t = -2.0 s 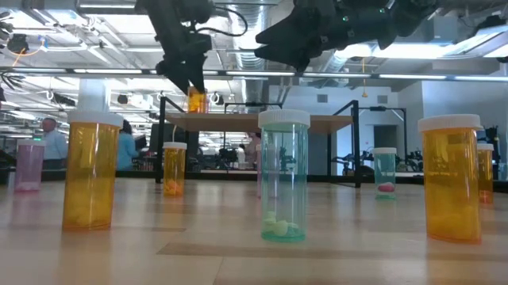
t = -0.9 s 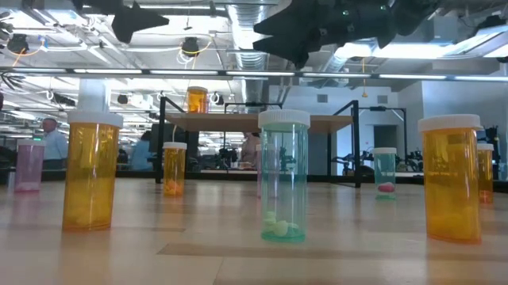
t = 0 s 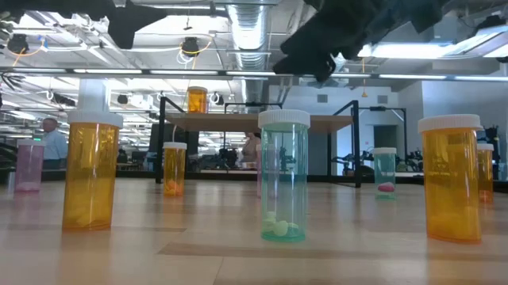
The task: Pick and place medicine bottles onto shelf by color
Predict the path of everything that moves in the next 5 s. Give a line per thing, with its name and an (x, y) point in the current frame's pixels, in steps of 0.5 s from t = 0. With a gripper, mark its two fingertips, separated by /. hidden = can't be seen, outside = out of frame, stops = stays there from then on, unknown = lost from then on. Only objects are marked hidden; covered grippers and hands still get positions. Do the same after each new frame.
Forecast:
pink pill bottle: (268, 171) (268, 171) (281, 182) (290, 189) (292, 189) (295, 190) (299, 190) (307, 190) (316, 191) (321, 191) (324, 191)
robot's right gripper: (281, 53)/(274, 75) (270, 126)/(267, 136) (264, 159)/(264, 163) (279, 124)/(287, 140) (280, 131)/(297, 145) (280, 170)/(299, 182) (272, 179)/(293, 191) (281, 165)/(301, 175) (309, 170)/(328, 177) (298, 175)/(318, 184) (299, 201)/(316, 205)

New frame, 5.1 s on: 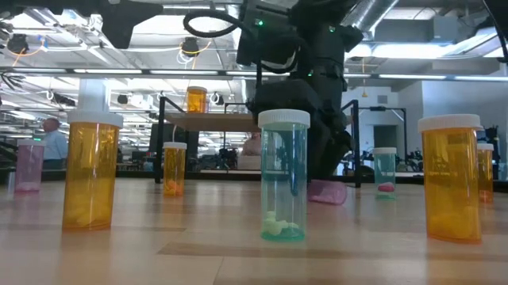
pink pill bottle: (325, 192) (303, 159) (235, 53) (228, 50) (232, 81) (235, 98) (238, 105) (241, 109) stops
robot's right gripper: (299, 197)/(314, 201) (282, 167)/(289, 172) (214, 24)/(219, 36) (223, 60)/(228, 66) (226, 86)/(231, 90) (229, 93)/(235, 97) (230, 97)/(237, 101) (234, 104)/(241, 108) (232, 103)/(242, 109) (236, 101)/(247, 107) (246, 90)/(257, 97)

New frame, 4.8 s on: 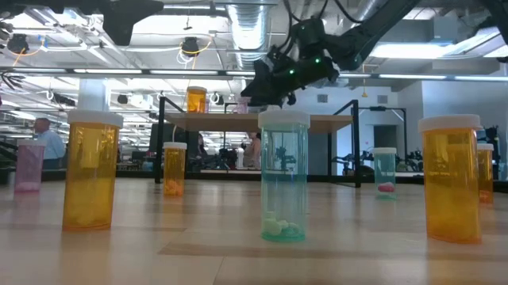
robot's left gripper: (162, 5)/outside (162, 6)/outside (161, 8)/outside (158, 18)/outside (161, 1)/outside (162, 3)/outside stops
robot's right gripper: (241, 94)/(251, 101) (251, 69)/(260, 77) (257, 37)/(261, 50) (297, 39)/(291, 59) (378, 86)/(368, 102) (442, 111)/(432, 117) (446, 100)/(439, 111) (465, 118)/(460, 129) (463, 133)/(460, 142) (474, 157)/(466, 159) (479, 177)/(472, 177)

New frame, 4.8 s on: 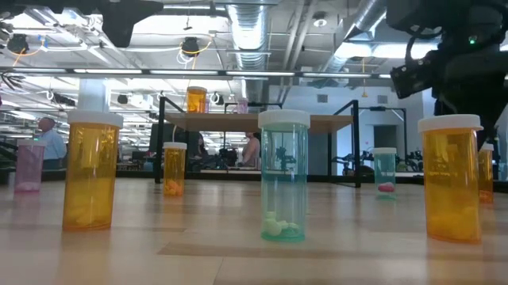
orange pill bottle: (481, 173) (481, 171) (479, 166) (456, 141) (378, 79) (314, 61) (313, 79) (312, 97) (312, 108) stops
robot's left gripper: (162, 5)/outside (162, 5)/outside (162, 5)/outside (162, 5)/outside (162, 5)/outside (162, 5)/outside (162, 5)/outside (162, 6)/outside (162, 6)/outside (158, 16)/outside (143, 45)/(140, 18)
robot's right gripper: (470, 159)/(464, 161) (476, 178)/(468, 179) (471, 167)/(466, 170) (456, 144)/(454, 151) (366, 65)/(368, 82) (301, 59)/(308, 70) (299, 92)/(308, 97) (305, 107)/(315, 112) (305, 102)/(317, 109) (316, 47)/(327, 57) (317, 5)/(322, 24)

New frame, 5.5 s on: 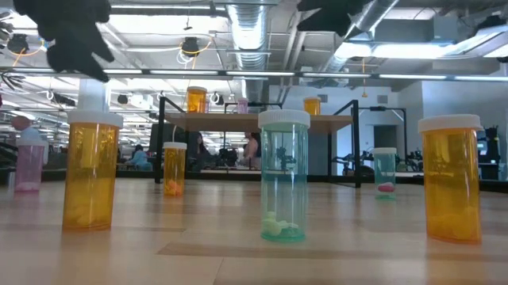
pink pill bottle: (29, 166) (29, 166) (29, 166) (29, 166) (29, 166) (37, 156) (84, 105) (153, 49) (212, 46) (225, 76) (223, 88)
robot's left gripper: (108, 81)/(111, 64) (77, 119)/(76, 106) (46, 137)/(39, 132) (39, 144)/(28, 141) (32, 152)/(20, 152) (28, 147)/(20, 146) (74, 91)/(70, 85) (145, 44)/(144, 37) (203, 39)/(204, 34) (217, 75)/(219, 72) (218, 84)/(219, 81)
robot's right gripper: (296, 10)/(297, 30) (295, 5)/(294, 26) outside/(295, 22) outside/(294, 20) outside/(293, 19) outside/(292, 15) outside/(290, 16) (280, 1)/(281, 24) (281, 1)/(281, 24) (283, 3)/(284, 28) (285, 5)/(285, 30)

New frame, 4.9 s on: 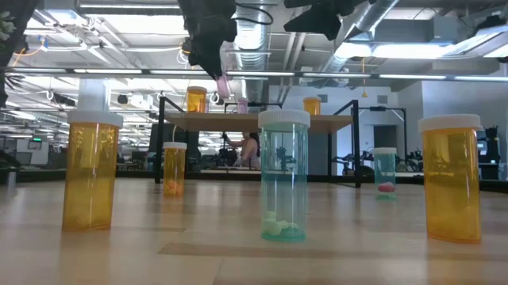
pink pill bottle: (223, 85) (221, 101) stops
robot's left gripper: (217, 80)/(218, 77) (217, 96)/(218, 93) (216, 97)/(218, 93) (214, 88)/(216, 84) (215, 30)/(216, 23) outside outside (152, 8)/outside (149, 18)/(139, 4) (151, 24)/(142, 10) (151, 22)/(142, 7)
robot's right gripper: (285, 5)/(285, 30) (286, 7)/(286, 32) (286, 8)/(287, 33) (286, 9)/(287, 33) (289, 8)/(288, 34) outside/(287, 25) outside/(285, 11) (304, 7)/(296, 39) (330, 23)/(314, 56) (393, 68)/(375, 91) (384, 110)/(380, 119)

